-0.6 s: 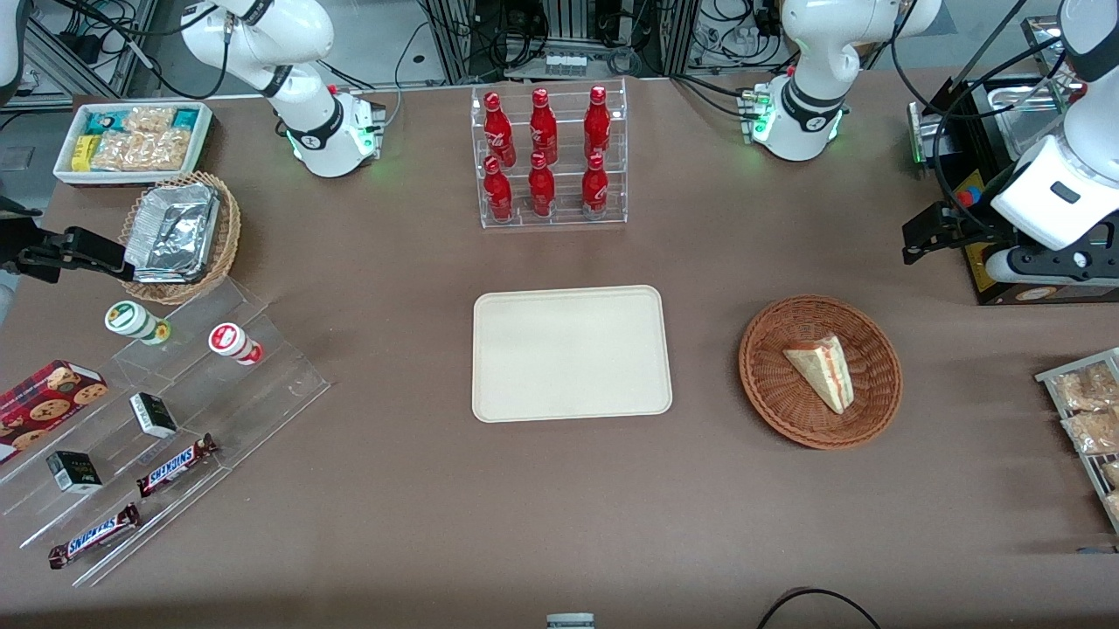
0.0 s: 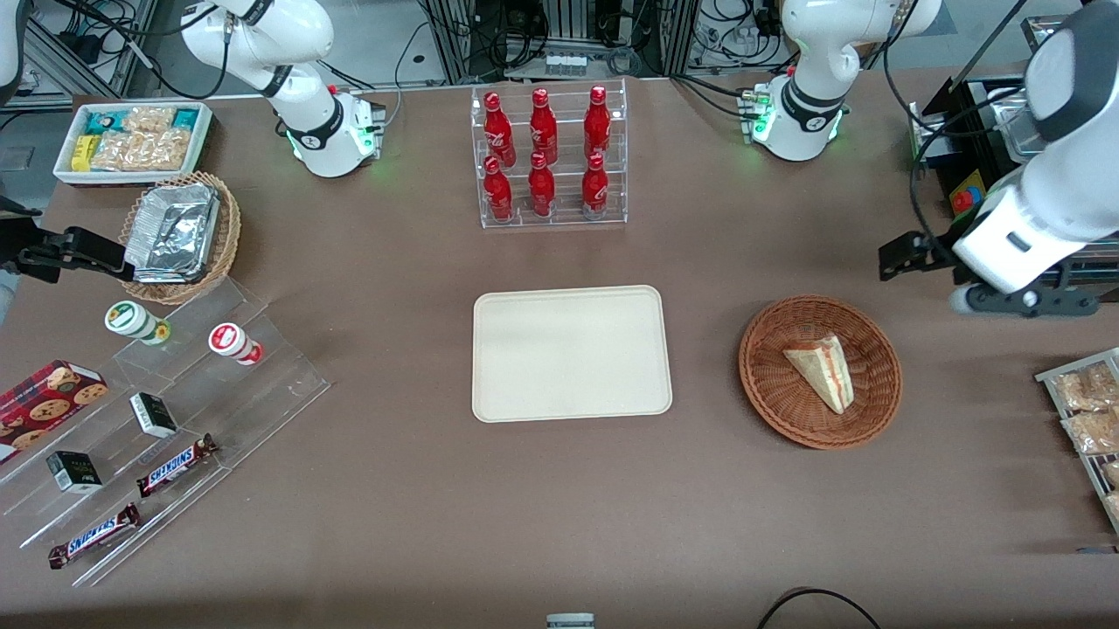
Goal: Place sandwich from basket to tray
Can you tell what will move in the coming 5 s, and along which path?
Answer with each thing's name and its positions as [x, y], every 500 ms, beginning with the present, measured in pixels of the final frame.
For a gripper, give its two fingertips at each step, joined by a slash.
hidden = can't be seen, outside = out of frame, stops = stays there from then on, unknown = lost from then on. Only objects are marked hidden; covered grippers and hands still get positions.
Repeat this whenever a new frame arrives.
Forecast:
triangular sandwich: [823, 370] [823, 370] [823, 370] [823, 370] [823, 370] [823, 370] [823, 370] [825, 371] [828, 371] [823, 363] [747, 363]
gripper: [885, 274]/[952, 276] [853, 294]/[913, 296] [832, 323]/[887, 321] [823, 339]/[870, 323] [823, 356]/[859, 327] [818, 362]/[852, 334] [810, 366]/[843, 337] [804, 367]/[835, 341] [815, 360]/[828, 350] [821, 346]/[830, 342] [742, 339]/[751, 336]

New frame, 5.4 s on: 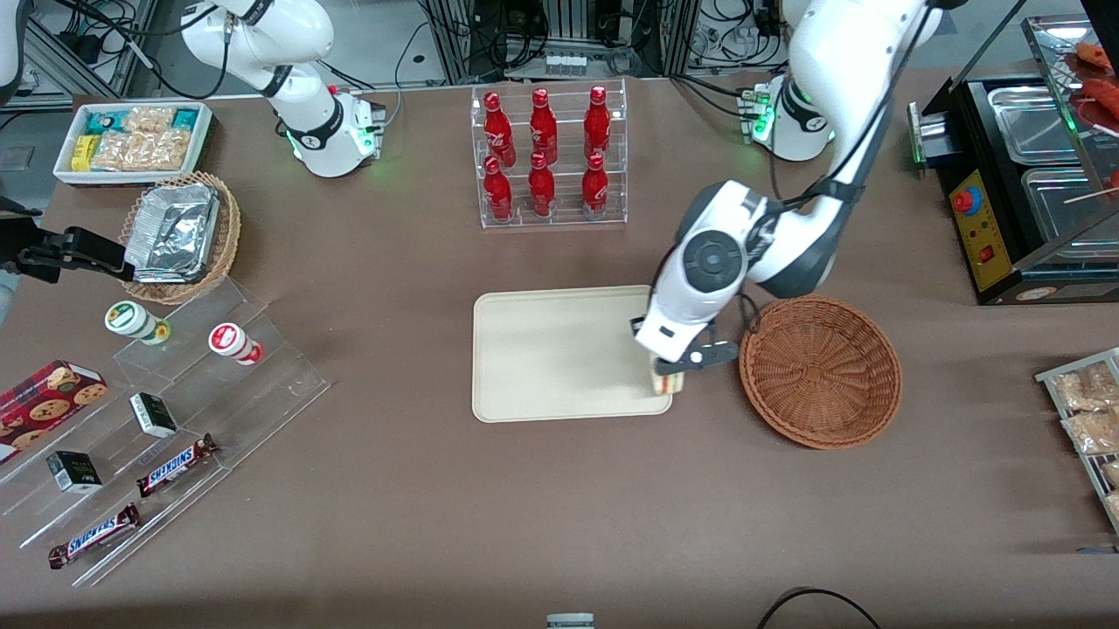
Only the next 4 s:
triangular sandwich: [664, 360] [597, 350] [581, 350] stops
gripper: [658, 334]/[667, 331] [586, 323]/[595, 321] [566, 329]/[575, 326] [568, 332]/[577, 329] [571, 335]/[579, 332] [562, 343]/[592, 332] [557, 340]/[603, 320] [598, 344]/[650, 327] [711, 347]/[770, 338]

